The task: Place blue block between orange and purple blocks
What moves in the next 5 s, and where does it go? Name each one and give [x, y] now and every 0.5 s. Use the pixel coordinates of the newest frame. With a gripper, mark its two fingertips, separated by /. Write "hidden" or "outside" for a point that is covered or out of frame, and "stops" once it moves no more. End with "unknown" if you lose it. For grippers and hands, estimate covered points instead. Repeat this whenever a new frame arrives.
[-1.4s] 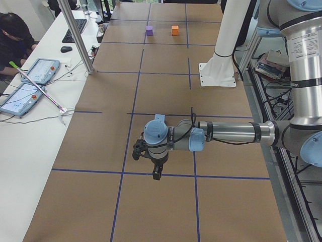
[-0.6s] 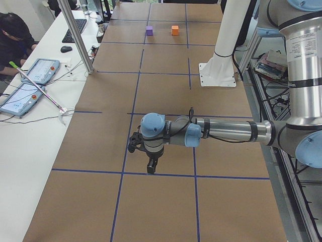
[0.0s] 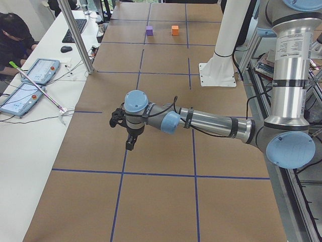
light blue block: hidden hidden hidden [159, 121] [158, 119] [158, 111] [158, 95] [159, 78] [159, 71] stops
robot's left gripper: [132, 149]/[139, 134] [143, 127]/[147, 114] [152, 122]/[154, 111] [157, 125]/[159, 115] [157, 125]/[159, 117] [152, 101]/[153, 95] [155, 79]/[156, 74] [158, 75]/[158, 70] [158, 74]/[159, 68] [151, 69]/[151, 61] [141, 85]/[143, 76]
robot's right gripper: [165, 2]/outside [165, 3]/outside [165, 3]/outside [165, 3]/outside [165, 3]/outside [165, 3]/outside [165, 2]/outside [165, 2]/outside [165, 2]/outside [162, 1]/outside [155, 12]/[154, 8]

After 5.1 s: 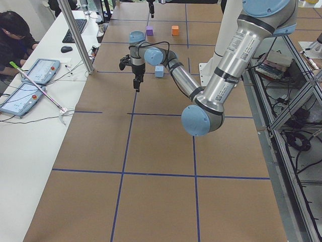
light blue block: [159, 72] [159, 72] [159, 72] [159, 72] [159, 72] [159, 72] [158, 68] [154, 51] [155, 39] [160, 31] [162, 28]
robot's left gripper: [138, 92]/[141, 83] [132, 128]/[138, 116] [141, 166]/[147, 150] [145, 171]/[150, 153] [147, 172]/[152, 154] [147, 172]/[152, 154] [147, 171]/[152, 154] [147, 172]/[152, 154] [149, 174]/[154, 156] stops
robot's right gripper: [153, 18]/[152, 13] [155, 40]/[154, 34] [160, 59]/[160, 52] [162, 70]/[162, 62] [161, 73]/[161, 65] [159, 77]/[159, 69] [158, 74]/[158, 69] [154, 58]/[154, 53] [154, 39]/[153, 34] [159, 32]/[159, 28] [163, 31]/[163, 28]

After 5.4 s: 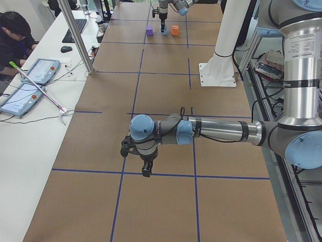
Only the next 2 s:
robot's right gripper: [163, 32]/[163, 28] [163, 31]/[163, 26] [161, 20]/[160, 16] [164, 5]/[162, 0] outside

